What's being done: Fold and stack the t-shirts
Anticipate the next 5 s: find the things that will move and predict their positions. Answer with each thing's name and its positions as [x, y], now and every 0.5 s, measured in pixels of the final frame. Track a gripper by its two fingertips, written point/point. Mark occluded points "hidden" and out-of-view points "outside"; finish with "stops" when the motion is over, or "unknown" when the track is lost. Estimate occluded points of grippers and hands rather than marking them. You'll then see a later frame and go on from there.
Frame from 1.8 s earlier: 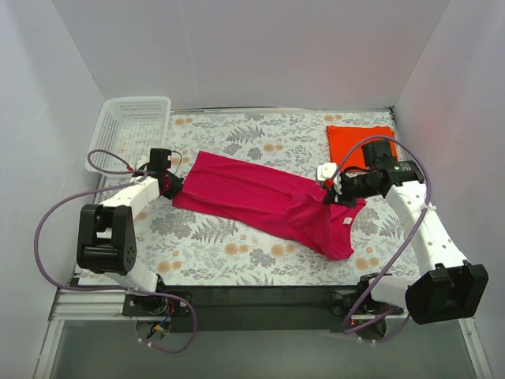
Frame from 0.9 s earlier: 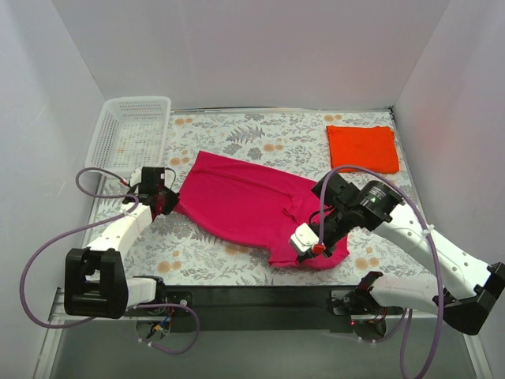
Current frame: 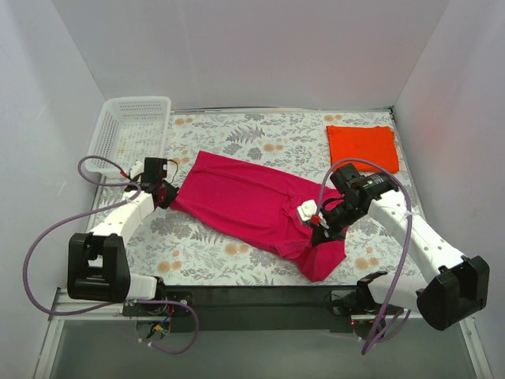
magenta t-shirt: [263, 212] [265, 210] [267, 208] [267, 208] [268, 207] [269, 206] [269, 205] stops
robot's left gripper: [171, 199]/[173, 196] [177, 193]/[179, 191] [181, 190]/[183, 188] [180, 192]/[182, 190] [177, 208]/[179, 206] [181, 190]/[183, 188] [183, 186]/[185, 184] [183, 183]/[185, 181] [180, 185]/[189, 178] [182, 177]/[199, 166] [187, 204]/[203, 193]
robot's right gripper: [310, 246]/[309, 244] [312, 233]/[311, 231] [319, 215]/[319, 213] [320, 215]/[320, 213] [311, 223]/[310, 220] [322, 200]/[322, 198] [328, 192]/[328, 191] [327, 193]/[327, 191] [327, 192]/[327, 191] [328, 191]/[328, 189] [328, 185]/[329, 184]

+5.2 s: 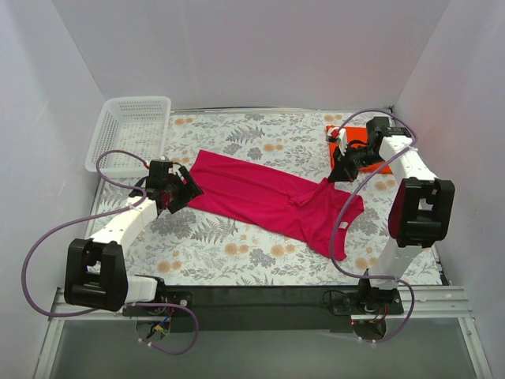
robot's left gripper: [187, 203]/[203, 192] [186, 204]/[202, 193] [185, 202]/[202, 192] [191, 204]/[208, 197] [190, 213]/[206, 203] [186, 209]/[197, 197] [187, 207]/[191, 200] [188, 204]/[189, 202] [184, 208]/[186, 206] stops
robot's right gripper: [328, 181]/[328, 180] [323, 182]/[324, 181] [331, 183]/[338, 175] [335, 248]/[337, 238] [337, 256]/[339, 246] [337, 255]/[339, 247] [337, 258]/[339, 251] [336, 255]/[337, 254] [348, 251]/[349, 249] [357, 252]/[358, 251] [363, 249]/[363, 247]

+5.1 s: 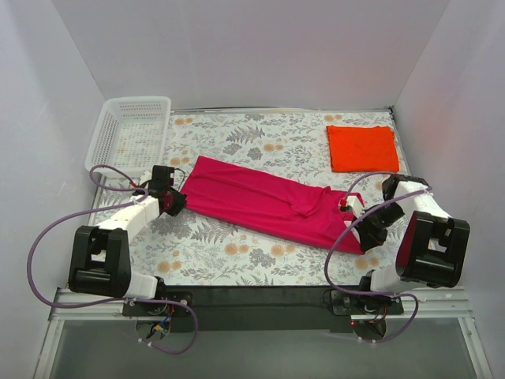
robot's left gripper: [182, 206]/[184, 204] [180, 201]/[192, 187] [173, 191]/[191, 182] [171, 192]/[190, 184] [171, 193]/[190, 184] [171, 193]/[190, 185] [171, 193]/[191, 185] [171, 193]/[191, 185] [172, 193]/[191, 185] [178, 203]/[196, 193] [174, 216]/[188, 205]
robot's right gripper: [362, 251]/[363, 250] [358, 227]/[360, 219] [301, 213]/[301, 201] [299, 212]/[300, 204] [301, 209]/[302, 207] [299, 210]/[300, 199] [302, 209]/[302, 205] [297, 197]/[297, 195] [292, 195]/[293, 188] [346, 171]/[366, 161] [351, 201]/[367, 202]

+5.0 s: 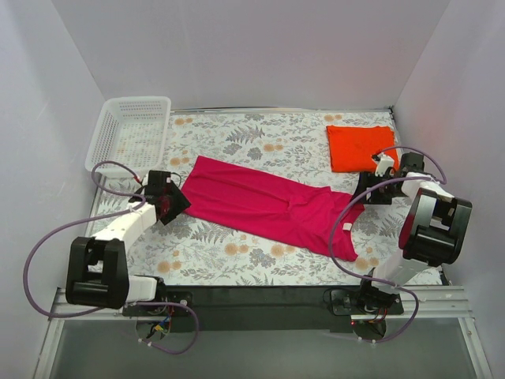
magenta t-shirt: [270, 206] [270, 206] [265, 209] [252, 215] [250, 216] [250, 216] [250, 216] [250, 208] [250, 200] [249, 195] [249, 195]
robot's left gripper: [174, 216]/[187, 206] [171, 213]/[179, 203] [173, 212]/[174, 210] [156, 231]/[156, 228] [149, 234]/[154, 213] [155, 220]/[165, 200] [156, 214]/[167, 195] [156, 213]/[167, 194] [160, 204]/[171, 188] [166, 196]/[179, 183] [166, 186]/[182, 177]
robot's right gripper: [351, 201]/[367, 202] [350, 199]/[365, 199] [351, 199]/[365, 199] [349, 198]/[363, 197] [333, 195]/[345, 192] [334, 196]/[339, 195] [334, 190]/[336, 189] [328, 166]/[329, 166] [313, 143]/[315, 143] [302, 138]/[304, 137] [307, 140]/[318, 134]

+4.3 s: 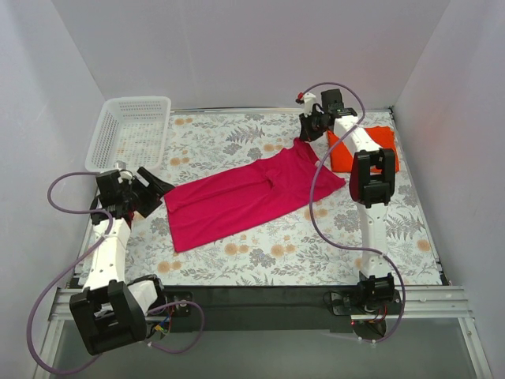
magenta t-shirt: [249, 195] [249, 195] [249, 195] [249, 194] [249, 195] [249, 195] [235, 201] [230, 204] [230, 204] [230, 204] [239, 213]
robot's left gripper: [162, 201]/[173, 186] [171, 187]/[187, 177] [158, 199]/[173, 188] [158, 203]/[165, 190] [162, 206]/[166, 198] [160, 208]/[161, 206] [141, 230]/[142, 227] [125, 215]/[132, 194] [115, 199]/[124, 179] [105, 186]/[115, 164] [112, 187]/[123, 167]
robot's right gripper: [301, 139]/[302, 138] [307, 135]/[315, 131] [294, 166]/[300, 150] [284, 206]/[284, 190] [284, 205]/[283, 190] [284, 207]/[283, 192] [255, 251]/[245, 232] [224, 269]/[213, 253] [211, 262]/[204, 251] [204, 255]/[203, 252] [232, 263]/[231, 261]

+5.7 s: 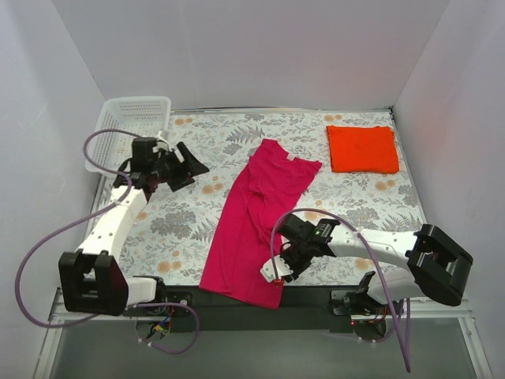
magenta t-shirt: [256, 223] [256, 223] [256, 223] [256, 223] [252, 208] [241, 195] stops
robot's left gripper: [194, 179]/[208, 169] [234, 160]/[248, 155] [246, 155]/[259, 154] [260, 154]/[262, 154] [236, 143]/[238, 142] [211, 136]/[213, 134] [199, 125]/[212, 118] [208, 202]/[222, 196] [201, 260]/[213, 248] [201, 269]/[213, 260] [206, 268]/[213, 261]
robot's right gripper: [290, 273]/[283, 265] [302, 232]/[301, 215] [322, 197]/[330, 186] [325, 196]/[332, 186] [325, 197]/[332, 187] [325, 199]/[332, 190] [310, 214]/[314, 195] [286, 262]/[276, 239] [284, 274]/[275, 255] [282, 270]/[274, 253] [279, 266]/[275, 255]

